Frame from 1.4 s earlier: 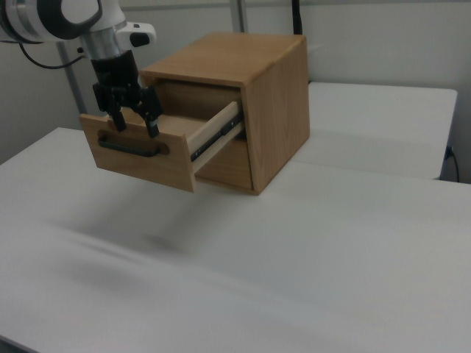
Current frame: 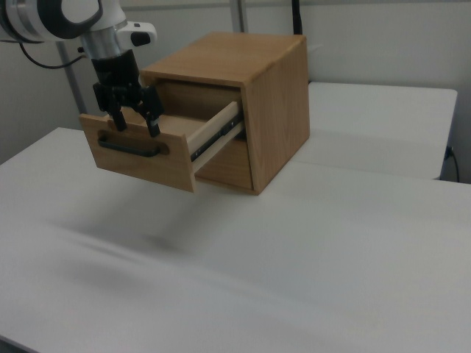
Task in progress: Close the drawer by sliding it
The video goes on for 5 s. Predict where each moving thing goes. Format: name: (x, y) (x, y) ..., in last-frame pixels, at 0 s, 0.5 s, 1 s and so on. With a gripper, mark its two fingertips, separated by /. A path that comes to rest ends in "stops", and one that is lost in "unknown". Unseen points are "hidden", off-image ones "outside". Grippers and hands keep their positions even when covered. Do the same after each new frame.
wooden drawer with black handle: (163, 140) (163, 140) (163, 140) (164, 139) (174, 130) (183, 122) (192, 114) (195, 111) stops
gripper: (155, 135)/(124, 130) (151, 143)/(113, 143) (141, 159)/(113, 158) (119, 164)/(119, 164) (131, 147)/(131, 147) (157, 134)/(156, 134) (183, 126)/(183, 125) (191, 120)/(191, 120) (193, 123)/(192, 123) (147, 125)/(146, 124) (135, 133)/(119, 126)

